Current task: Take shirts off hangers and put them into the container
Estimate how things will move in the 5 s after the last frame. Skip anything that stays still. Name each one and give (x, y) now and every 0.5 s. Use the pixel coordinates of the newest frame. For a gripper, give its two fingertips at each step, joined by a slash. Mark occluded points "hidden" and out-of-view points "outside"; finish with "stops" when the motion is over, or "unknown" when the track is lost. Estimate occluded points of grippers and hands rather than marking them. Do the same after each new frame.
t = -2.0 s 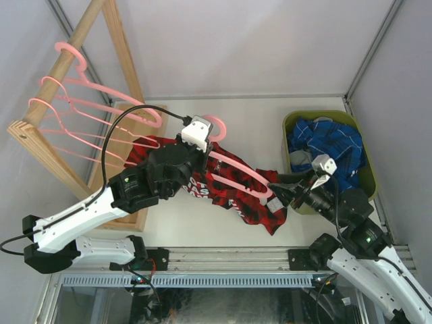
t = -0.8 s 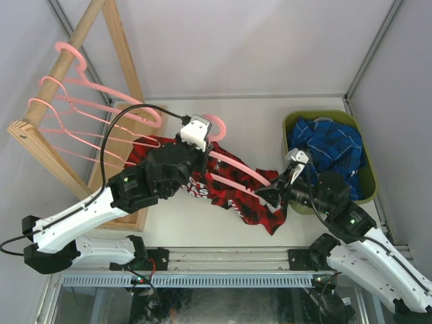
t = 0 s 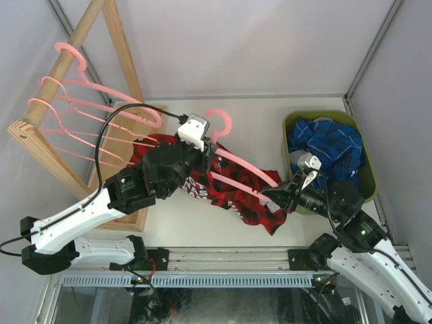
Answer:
pink plastic hanger: (226, 161) (238, 159) (248, 159) (256, 162) (263, 165) (274, 156) (281, 140) (255, 127) (223, 113) (180, 88) (139, 64)
robot's left gripper: (208, 142)/(216, 145) (192, 148)/(216, 162) (218, 159)/(235, 169) (203, 152)/(203, 152) (192, 150)/(192, 150) (189, 149)/(189, 149) (214, 168)/(214, 168) (215, 180)/(227, 196) (210, 195)/(223, 212) (208, 201)/(221, 218) (206, 200)/(221, 217)
robot's right gripper: (262, 189)/(262, 188) (280, 191)/(280, 190) (280, 192)/(281, 192) (289, 199)/(289, 198) (304, 199)/(304, 198) (321, 199)/(321, 199) (317, 182)/(318, 182) (279, 164)/(280, 164) (267, 142)/(268, 142) (229, 114)/(230, 114) (193, 81)/(194, 81)

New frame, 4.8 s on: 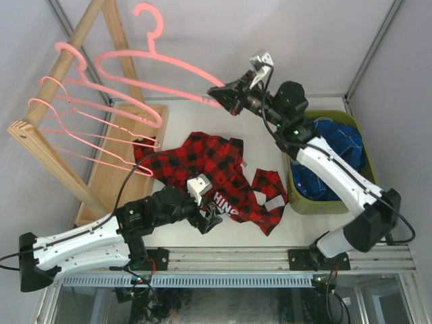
pink plastic hanger: (155, 63) (105, 66) (97, 77) (101, 73) (104, 71) (106, 71) (108, 72) (107, 70) (107, 69) (104, 68) (108, 68)
red and black plaid shirt: (212, 177) (212, 177) (212, 177) (212, 177) (213, 179) (214, 183) (216, 187) (278, 158) (344, 126) (317, 160) (316, 161)
robot's left gripper: (207, 201)/(221, 218) (203, 198)/(219, 215) (201, 196)/(217, 212) (201, 196)/(218, 213) (198, 193)/(216, 208) (192, 188)/(212, 202) (190, 187)/(210, 200) (188, 185)/(208, 198) (191, 186)/(211, 199) (193, 186)/(212, 199) (195, 186)/(214, 200)
robot's right gripper: (208, 91)/(209, 91) (163, 83)/(164, 83) (157, 87)/(157, 87) (164, 99)/(173, 91) (213, 124)/(228, 117) (211, 194)/(231, 187) (224, 200)/(228, 199) (273, 153)/(274, 153) (381, 95)/(383, 96) (318, 164)/(320, 164) (322, 129)/(344, 133)

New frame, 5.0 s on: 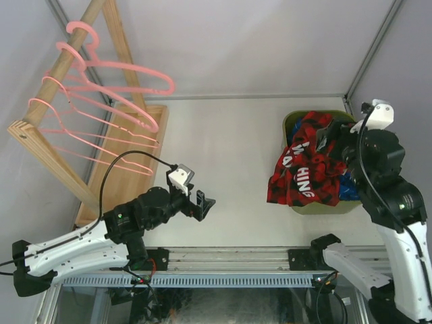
red and black plaid shirt: (316, 161) (317, 158) (317, 157) (317, 157) (319, 157) (321, 157) (318, 156) (321, 157) (323, 158) stops
robot's left gripper: (195, 186)/(214, 200) (192, 184)/(211, 196) (186, 181)/(207, 192) (187, 181)/(208, 193) (187, 182)/(207, 193) (187, 182)/(207, 193) (185, 181)/(205, 192) (184, 181)/(204, 191) (185, 181)/(206, 192) (183, 180)/(204, 190) (181, 181)/(202, 191)
robot's right gripper: (318, 131)/(341, 134) (253, 176)/(272, 173) (254, 192)/(271, 190) (260, 193)/(266, 193) (265, 192)/(278, 193) (270, 193)/(275, 194) (262, 174)/(263, 174) (330, 142)/(336, 145) (324, 109)/(345, 113) (255, 161)/(274, 160) (269, 174)/(288, 179)

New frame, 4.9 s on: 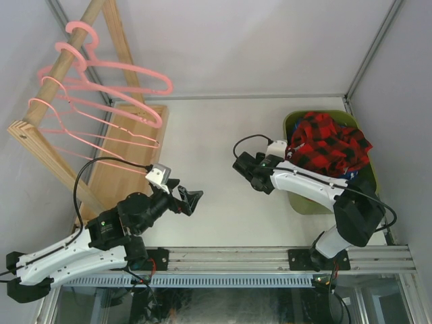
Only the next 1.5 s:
robot's left gripper: (181, 181)/(202, 191) (182, 181)/(203, 191) (184, 182)/(205, 193) (191, 180)/(211, 193)
robot's right gripper: (268, 173)/(286, 178) (279, 155)/(279, 155) (321, 139)/(322, 139) (296, 129)/(316, 136)

